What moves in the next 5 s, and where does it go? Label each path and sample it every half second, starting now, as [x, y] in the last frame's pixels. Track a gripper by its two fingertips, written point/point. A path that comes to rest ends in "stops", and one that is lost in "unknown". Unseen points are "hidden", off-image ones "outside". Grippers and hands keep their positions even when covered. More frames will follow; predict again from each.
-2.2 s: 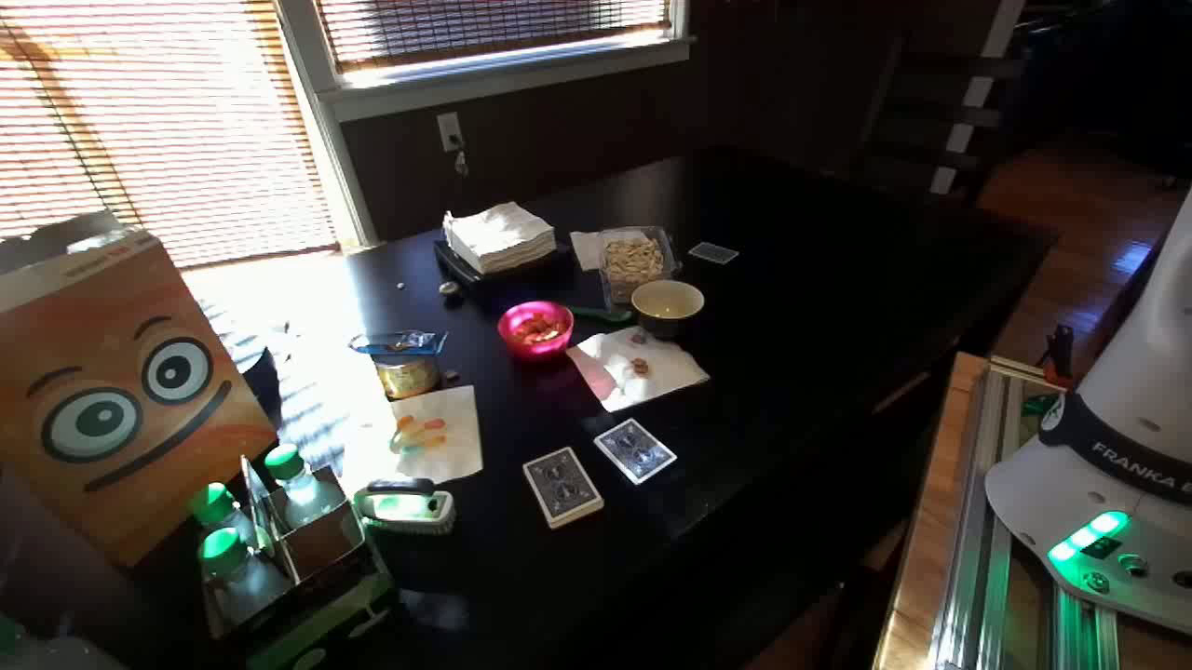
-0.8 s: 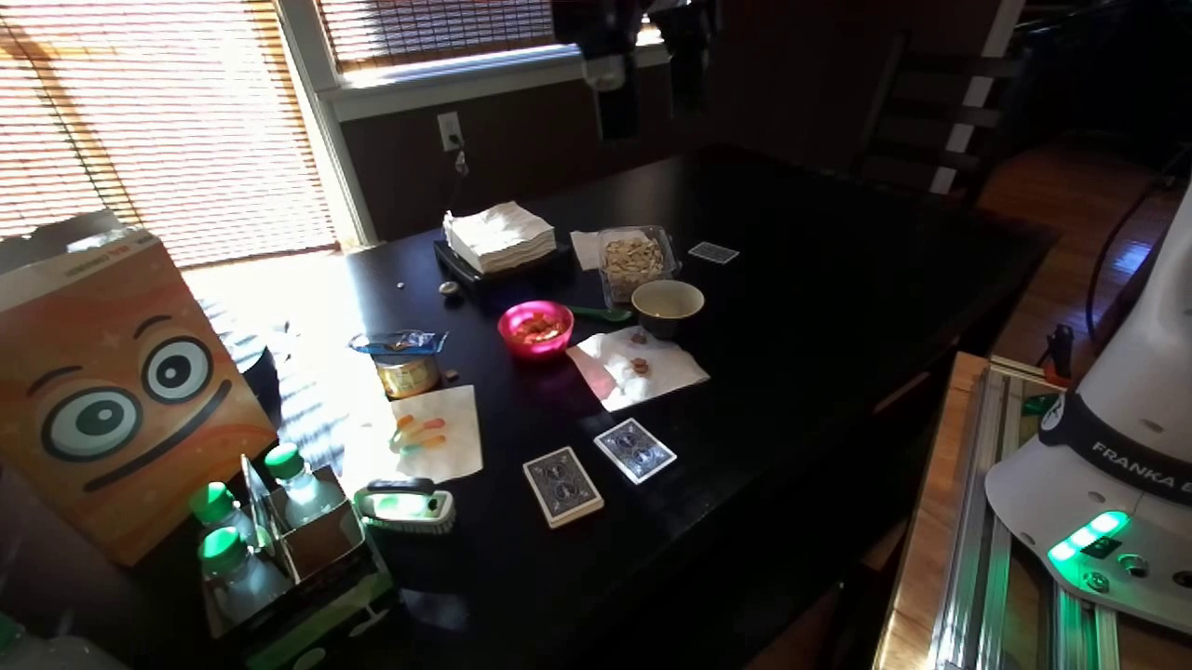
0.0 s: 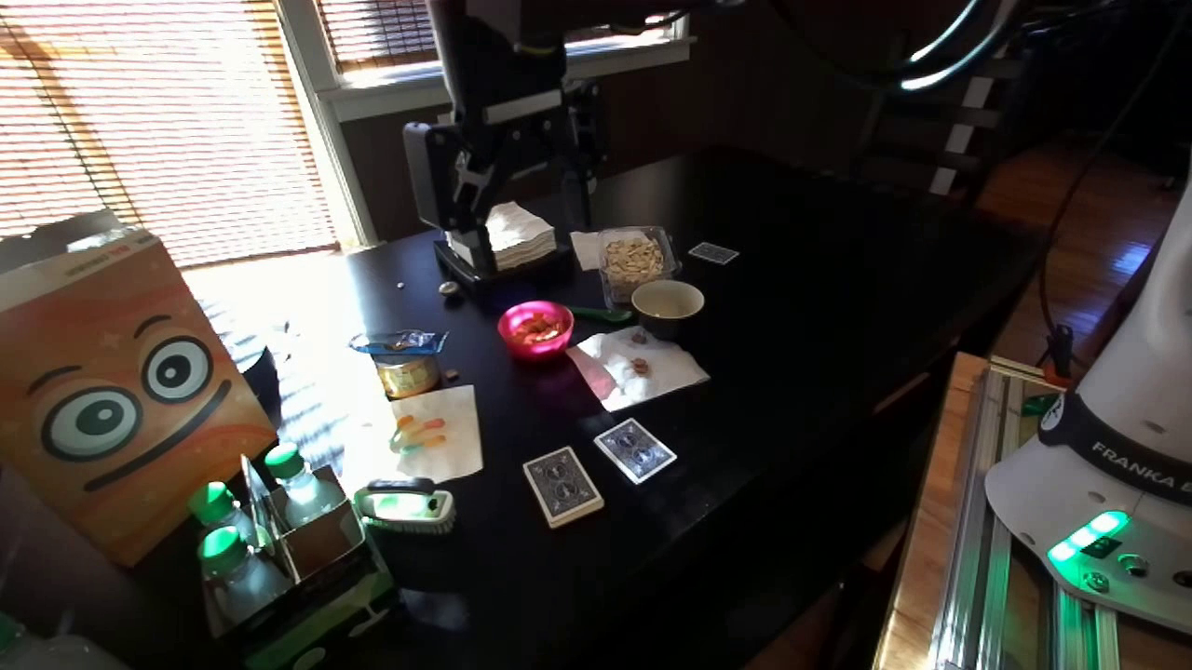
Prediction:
gripper: [574, 223]/[489, 266] [543, 226]/[457, 268] [550, 276]/[459, 313] [557, 363]/[475, 400] [574, 410]/[501, 444] [585, 437]/[515, 467] [586, 460]/[515, 486] [588, 465]/[518, 488] [593, 471]/[524, 494] stops

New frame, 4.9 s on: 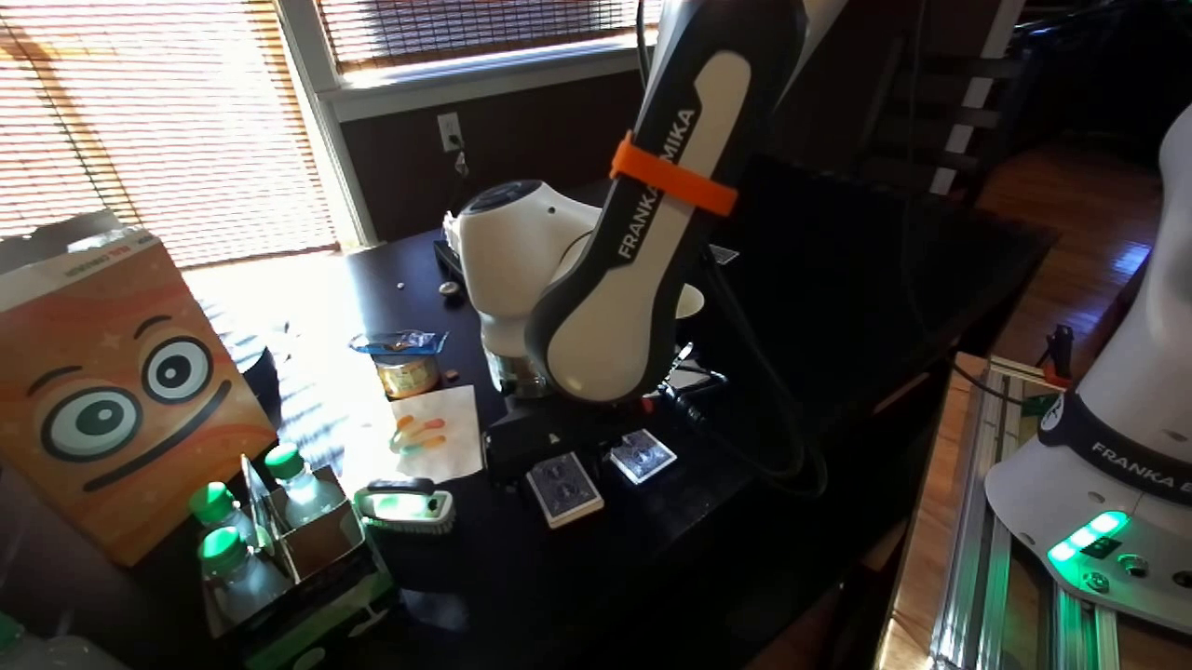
thick deck of blue playing cards: [563, 486] [563, 486] [562, 486] [561, 486] [563, 486] [563, 485] [563, 481] [563, 477] [564, 473] [574, 468] [585, 463]
gripper: [594, 473]/[525, 497] [593, 472]/[525, 498] [592, 471]/[525, 498] [581, 475]/[531, 495] [580, 474]/[531, 494] [580, 474]/[531, 494] [580, 473]/[531, 493] [581, 467]/[533, 485] [582, 462]/[534, 480] [591, 457]/[543, 475] [603, 453]/[556, 470]

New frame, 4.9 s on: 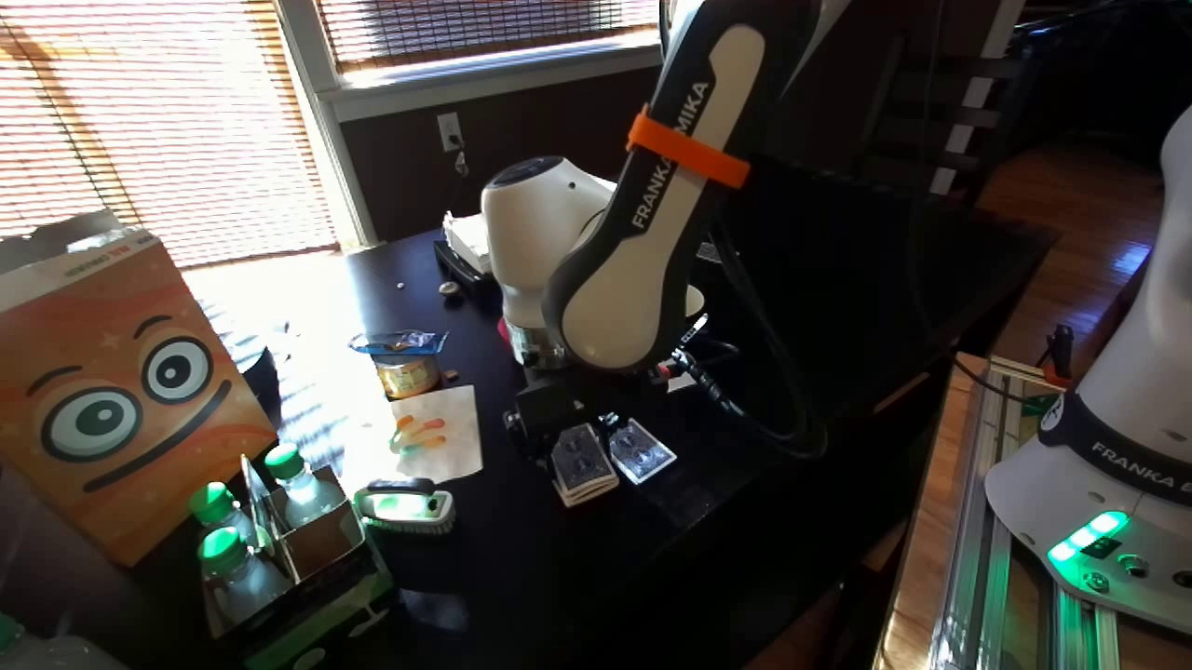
thick deck of blue playing cards: [583, 463] [589, 461] [592, 456] [607, 446] [625, 440] [633, 441] stops
gripper: [601, 453]/[553, 471] [605, 452]/[558, 470] [607, 447]/[559, 465] [623, 436]/[577, 454] [638, 431]/[594, 451] [644, 432]/[601, 452] [652, 433]/[609, 453] [656, 427]/[604, 452] [644, 416]/[583, 444] [624, 437]/[559, 470] [614, 442]/[550, 473]

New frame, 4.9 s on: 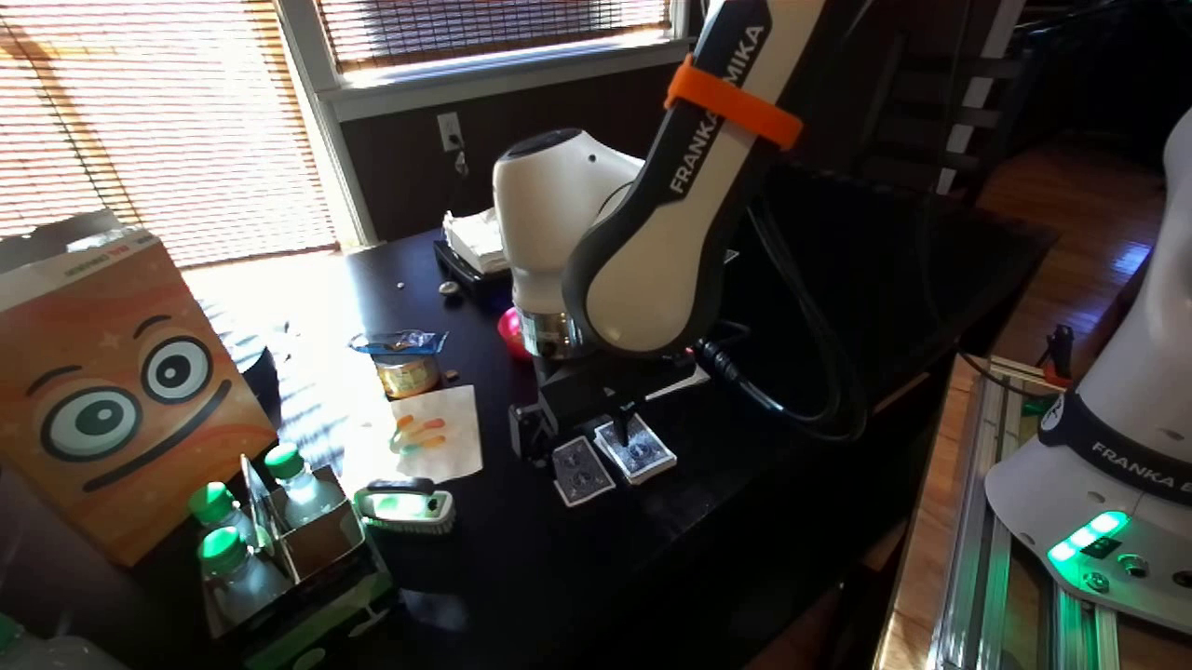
gripper: [616, 441]/[551, 472] [606, 448]/[542, 478] [602, 456]/[542, 485] [600, 459]/[542, 486] [594, 461]/[542, 485] [588, 463]/[542, 484] [586, 463]/[542, 484] [579, 465]/[543, 482] stops

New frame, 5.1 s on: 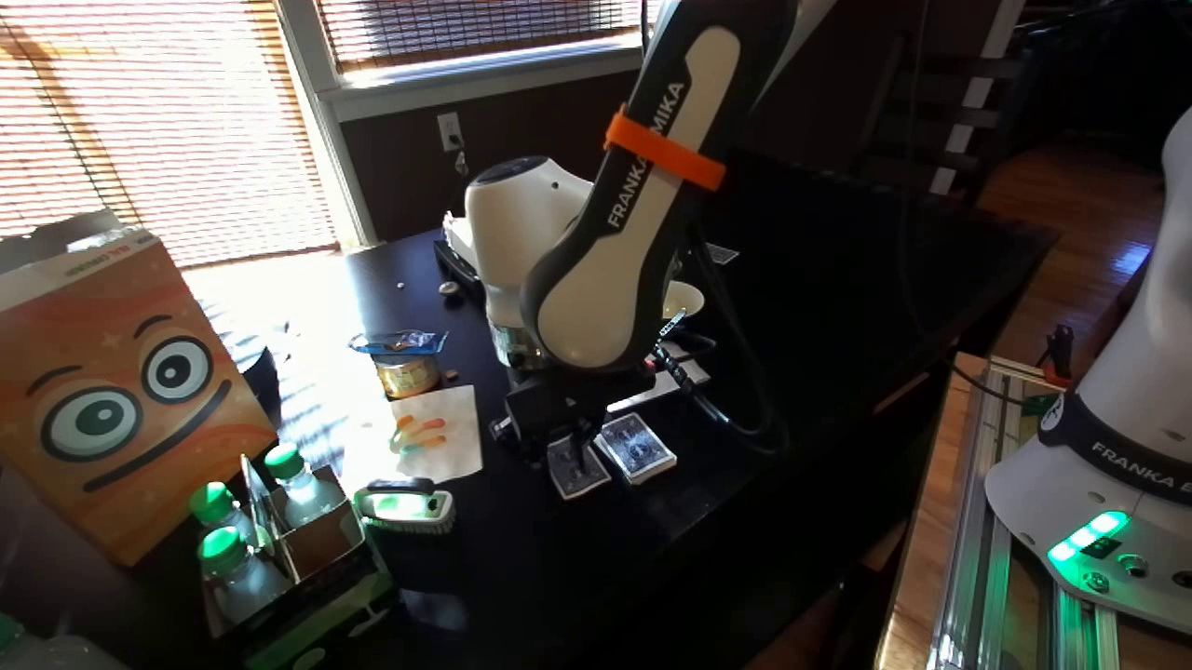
gripper: [575, 461]/[546, 474] [592, 443]/[532, 469] [584, 455]/[538, 475] [561, 470]/[549, 476] [569, 465]/[539, 478] [589, 442]/[528, 468] [600, 448]/[541, 475] [602, 452]/[543, 480] stops

